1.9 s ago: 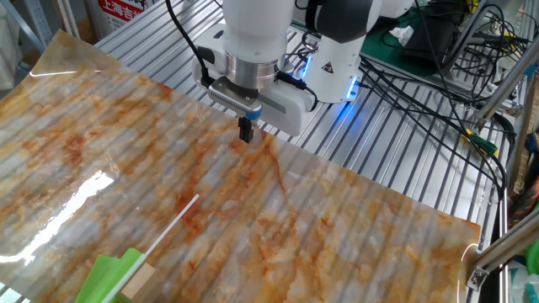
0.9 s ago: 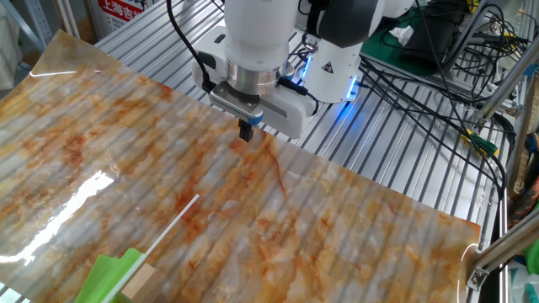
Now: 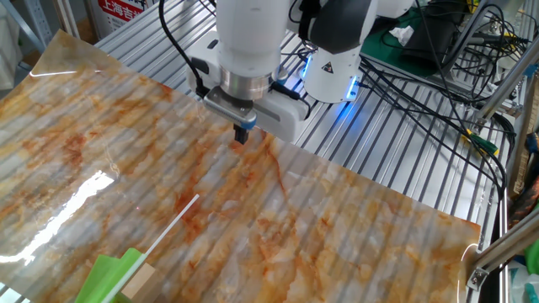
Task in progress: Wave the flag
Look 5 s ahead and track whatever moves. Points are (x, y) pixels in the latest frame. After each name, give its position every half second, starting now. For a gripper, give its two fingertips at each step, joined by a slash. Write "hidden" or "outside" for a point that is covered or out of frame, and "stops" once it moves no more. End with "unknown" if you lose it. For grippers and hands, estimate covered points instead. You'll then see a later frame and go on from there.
gripper: (240, 141)/(240, 141) (237, 151)/(237, 151) (235, 162)/(235, 162) (228, 172)/(228, 172) (224, 181)/(224, 181) (215, 182)/(215, 182) (215, 183)/(215, 183) (213, 185)/(213, 185) (213, 186)/(213, 186) (212, 185)/(212, 185) (209, 190)/(209, 190)

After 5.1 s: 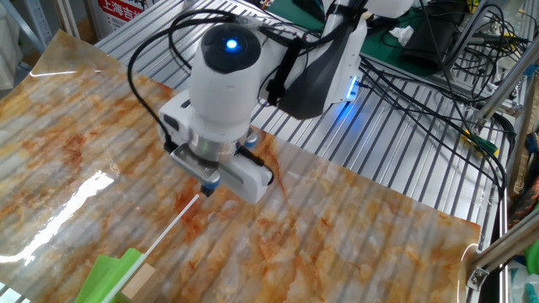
gripper: (208, 191)/(208, 191) (188, 201)/(188, 201) (185, 207)/(185, 207) (174, 213)/(174, 213) (171, 218)/(171, 218) stops

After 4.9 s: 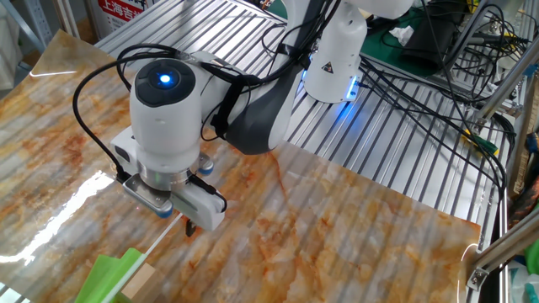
gripper: (171, 219)/(171, 219) (157, 211)/(190, 234) (159, 213)/(193, 236) stops

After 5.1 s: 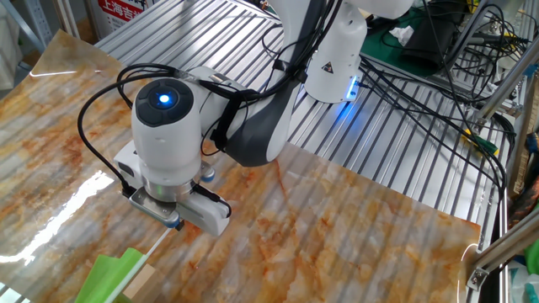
green flag on white stick: (120, 273) (102, 276) (91, 272) (80, 270) (72, 260) (60, 234) (69, 229) (108, 240) (127, 247) (147, 252) (151, 254)
gripper: (169, 221)/(185, 230) (162, 220)/(163, 220) (150, 206)/(151, 206) (146, 192)/(147, 192) (140, 175)/(141, 175) (134, 152)/(135, 153) (152, 154)/(153, 155) (180, 163)/(181, 164) (198, 168)/(199, 169) (221, 175)/(222, 176) (216, 177)/(217, 177)

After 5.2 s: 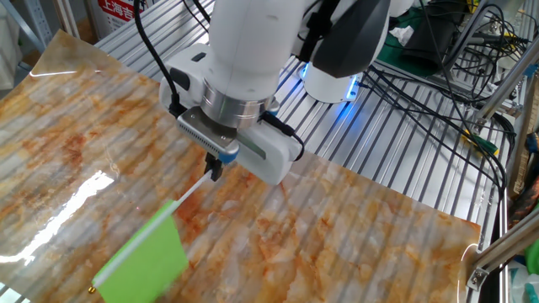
green flag on white stick: (147, 255) (138, 252) (134, 252) (121, 248) (101, 241) (73, 225) (44, 208) (33, 199) (49, 200) (82, 206) (109, 213)
gripper: (210, 175)/(211, 175) (205, 174)/(206, 175) (202, 173)/(203, 174) (186, 168)/(187, 169) (156, 155)/(157, 156) (130, 143)/(131, 143) (102, 129)/(103, 130) (105, 130)/(106, 130) (129, 136)/(129, 136) (162, 144)/(162, 145) (180, 149)/(181, 150)

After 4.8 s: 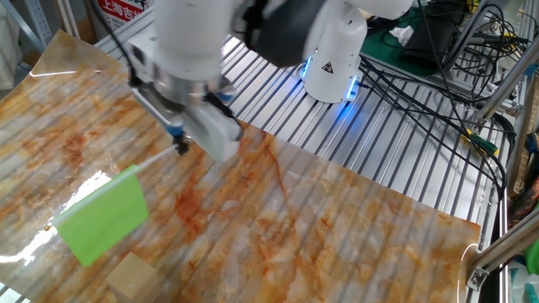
green flag on white stick: (105, 211) (114, 217) (126, 220) (161, 220) (168, 229) (167, 243) (158, 247) (144, 242) (162, 239) (182, 237) (206, 243)
gripper: (177, 148)/(178, 149) (186, 150)/(187, 151) (197, 155)/(198, 156) (228, 166)/(229, 167) (248, 176)/(249, 177) (233, 173)/(234, 174) (201, 162)/(202, 162) (200, 161)/(201, 162) (214, 164)/(215, 165) (240, 171)/(241, 172) (272, 183)/(273, 184)

